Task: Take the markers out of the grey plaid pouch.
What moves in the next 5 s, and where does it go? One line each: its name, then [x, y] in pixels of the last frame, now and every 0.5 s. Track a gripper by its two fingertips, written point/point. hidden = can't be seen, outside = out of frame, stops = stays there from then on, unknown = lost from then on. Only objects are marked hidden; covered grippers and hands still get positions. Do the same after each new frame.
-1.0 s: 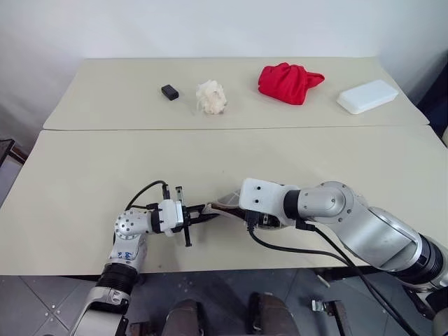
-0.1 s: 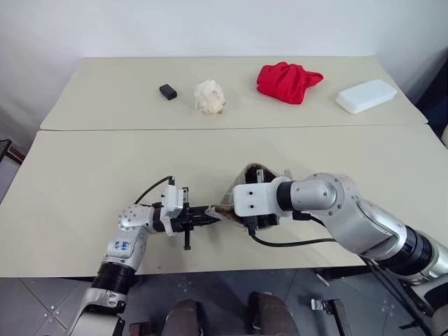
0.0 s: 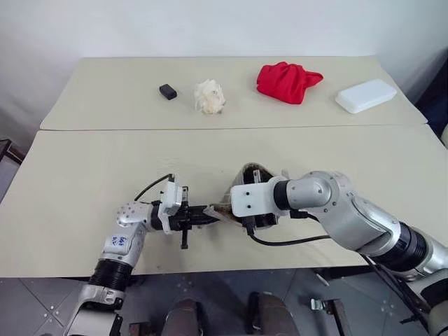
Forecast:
grey plaid pouch: [249, 198] [251, 203] [253, 207] [248, 201] [243, 196] [240, 194] [237, 195] [237, 197] [239, 197] stops
left gripper: [221, 218]/[220, 213] [223, 212]/[222, 208] [226, 208]/[225, 204] [223, 210]/[221, 205] [219, 211]/[218, 207] [217, 213]/[216, 208] [215, 215]/[214, 210] [214, 212]/[213, 208] [214, 209]/[213, 204] [213, 207]/[212, 202] [213, 211]/[212, 206]
right gripper: [233, 216]/[234, 198] [237, 219]/[233, 204] [238, 217]/[235, 203] [235, 213]/[233, 200] [232, 209]/[231, 196] [229, 209]/[228, 197] [225, 211]/[224, 199] [225, 213]/[223, 202] [226, 211]/[225, 201] stops

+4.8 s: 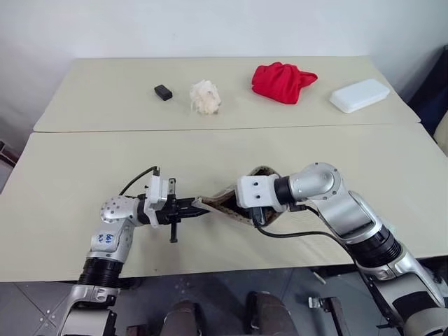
grey plaid pouch: [240, 198] [243, 195] [245, 197] [246, 195] [245, 193] [240, 194] [234, 194] [233, 199] [236, 204] [232, 197] [217, 192]
black marker with red ends: hidden hidden hidden hidden hidden hidden hidden hidden [251, 203] [274, 188] [335, 211]
left gripper: [211, 211]/[211, 206] [216, 211]/[215, 207] [219, 212]/[218, 208] [220, 208]/[218, 204] [221, 203]/[218, 199] [221, 197]/[218, 194] [214, 192]/[211, 190] [209, 207]/[207, 204] [209, 209]/[208, 205] [205, 206]/[203, 203] [193, 200]/[191, 197]
right gripper: [227, 208]/[227, 201] [225, 207]/[225, 201] [229, 208]/[228, 202] [232, 205]/[231, 199] [231, 201]/[230, 196] [230, 204]/[229, 198] [226, 204]/[224, 198] [220, 203]/[219, 197] [242, 206]/[241, 199] [271, 191]/[270, 183] [329, 210]/[331, 204]

